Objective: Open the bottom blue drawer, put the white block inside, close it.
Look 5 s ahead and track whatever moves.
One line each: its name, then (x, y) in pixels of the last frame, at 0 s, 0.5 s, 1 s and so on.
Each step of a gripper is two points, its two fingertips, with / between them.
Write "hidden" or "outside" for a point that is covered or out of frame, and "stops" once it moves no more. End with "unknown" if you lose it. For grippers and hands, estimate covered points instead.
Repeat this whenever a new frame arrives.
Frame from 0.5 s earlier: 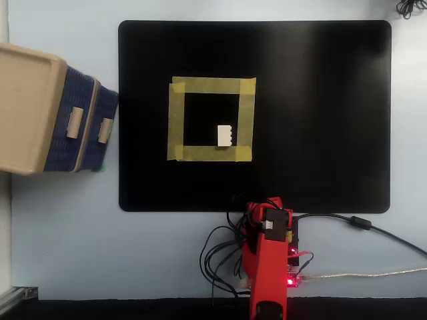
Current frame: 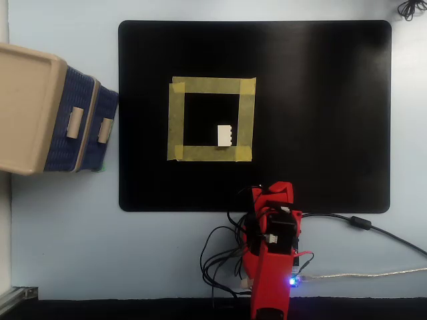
blue drawer with beige handle: (75, 123) (75, 123) (75, 123) (78, 124) (95, 128) (121, 135) stops
red robot gripper: (262, 190)/(271, 189) (203, 171)/(214, 169) (144, 152)/(157, 149) (101, 137)/(115, 134) (121, 140)/(132, 138) (149, 148)/(159, 147) (177, 143)/(199, 145) (209, 147)/(232, 143) (213, 141)/(233, 139) (216, 137)/(233, 135) (211, 129)/(227, 129)

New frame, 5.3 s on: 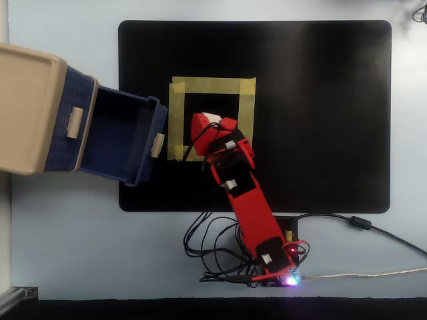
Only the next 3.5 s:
white block: (213, 122) (127, 135) (115, 130) (103, 126) (90, 121) hidden hidden hidden
blue drawer with beige handle: (121, 136) (121, 136) (112, 133) (102, 130) (89, 127) (77, 124) (72, 123) (72, 123)
red robot gripper: (202, 117)/(221, 121) (117, 129)/(133, 135) (117, 132)/(132, 137) (117, 136)/(130, 138) (113, 137)/(123, 139) (150, 131)/(162, 135) (221, 163)/(230, 165) (259, 202)/(267, 202)

